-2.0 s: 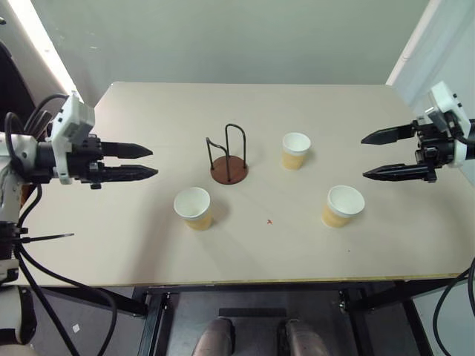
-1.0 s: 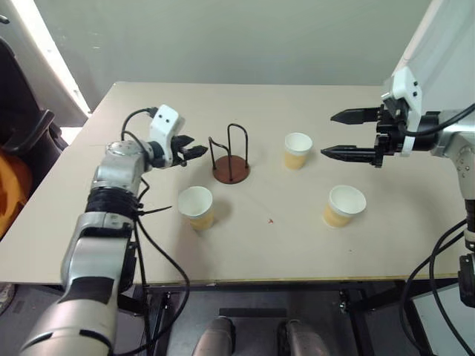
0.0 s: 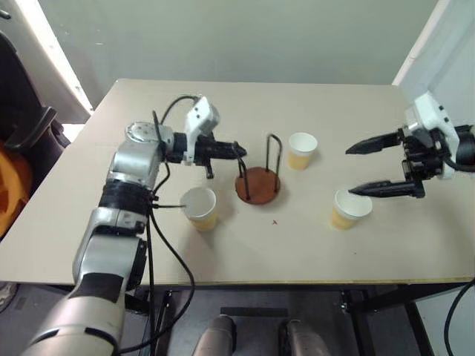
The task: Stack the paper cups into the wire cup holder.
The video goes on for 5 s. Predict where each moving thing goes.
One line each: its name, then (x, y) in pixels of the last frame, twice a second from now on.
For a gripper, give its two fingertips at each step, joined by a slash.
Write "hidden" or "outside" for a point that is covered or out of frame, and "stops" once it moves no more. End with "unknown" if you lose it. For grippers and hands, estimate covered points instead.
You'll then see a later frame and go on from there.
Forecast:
wire cup holder with wooden base: (258, 174) (271, 210) (277, 225) (277, 225) (277, 225) (274, 226) (272, 228) stops
yellow paper cup: (350, 208) (348, 207) (347, 207) (346, 207) (346, 207) (343, 193) (301, 176) (287, 192) (270, 220) stops
yellow paper cup: (301, 151) (301, 152) (301, 153) (298, 152) (298, 152) (297, 152) (295, 152) (295, 152) (295, 152) (291, 139) (287, 125)
left gripper: (244, 151)/(246, 154) (263, 183)/(264, 187) (270, 193)/(272, 208) (240, 157)/(239, 193) (216, 150)/(215, 196) (210, 151)/(212, 196) (204, 154)/(208, 196) (202, 157)/(206, 199) (197, 141)/(208, 177) (199, 145)/(209, 184) (201, 150)/(209, 190)
right gripper: (345, 153)/(348, 191) (339, 174)/(345, 213) (337, 183)/(344, 222) (353, 189)/(358, 227) (345, 202)/(350, 234) (344, 195)/(341, 205) (315, 179)/(309, 193) (297, 197)/(295, 208) (291, 134)/(304, 174) (294, 128)/(299, 159) (296, 122)/(294, 144)

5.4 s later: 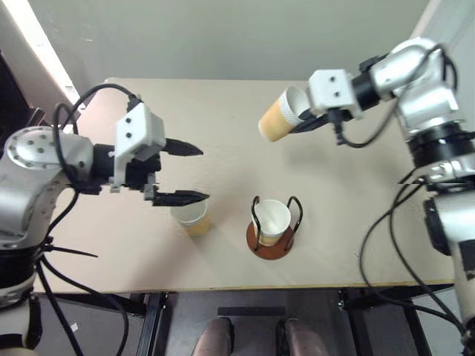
wire cup holder with wooden base: (272, 231) (268, 227) (266, 225) (266, 225) (266, 225) (267, 225) (267, 225) (271, 225) (274, 225) (276, 226) (283, 228)
yellow paper cup: (271, 222) (266, 220) (263, 218) (264, 218) (265, 219) (266, 220) (266, 220) (271, 220) (274, 220) (276, 221) (284, 223)
yellow paper cup: (284, 114) (283, 156) (278, 184) (276, 195) (272, 203) (269, 211) (268, 214) (273, 215) (276, 215) (278, 216) (285, 218)
yellow paper cup: (192, 214) (189, 212) (187, 211) (187, 211) (188, 211) (188, 211) (189, 211) (195, 190) (250, 156) (276, 179) (280, 197)
left gripper: (203, 154)/(210, 196) (201, 168)/(201, 212) (200, 177)/(198, 220) (198, 180)/(196, 222) (196, 181)/(194, 218) (193, 181)/(191, 214) (194, 186)/(194, 203) (199, 167)/(203, 175) (259, 127)/(262, 137) (289, 151)/(290, 162) (296, 171)/(295, 181)
right gripper: (298, 117)/(290, 132) (301, 157)/(293, 173) (294, 186)/(291, 200) (281, 188)/(280, 205) (255, 172)/(257, 201) (228, 157)/(233, 196) (226, 157)/(234, 200) (271, 168)/(283, 209) (340, 169)/(343, 207) (355, 163)/(358, 207) (352, 165)/(355, 212)

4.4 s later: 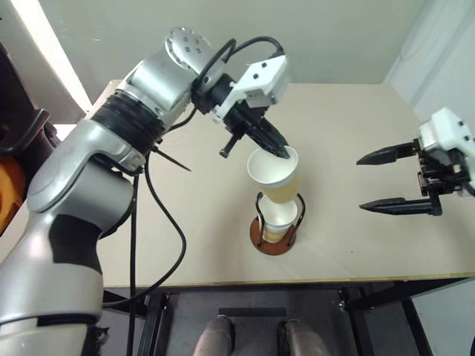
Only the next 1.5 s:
yellow paper cup: (275, 174) (279, 196) (284, 200) (286, 212)
left gripper: (288, 146)/(289, 157) (294, 170)/(294, 179) (302, 177)/(299, 186) (305, 164)/(289, 187)
right gripper: (356, 163)/(359, 206) (351, 164)/(354, 211) (355, 168)/(357, 217) (350, 165)/(353, 214)

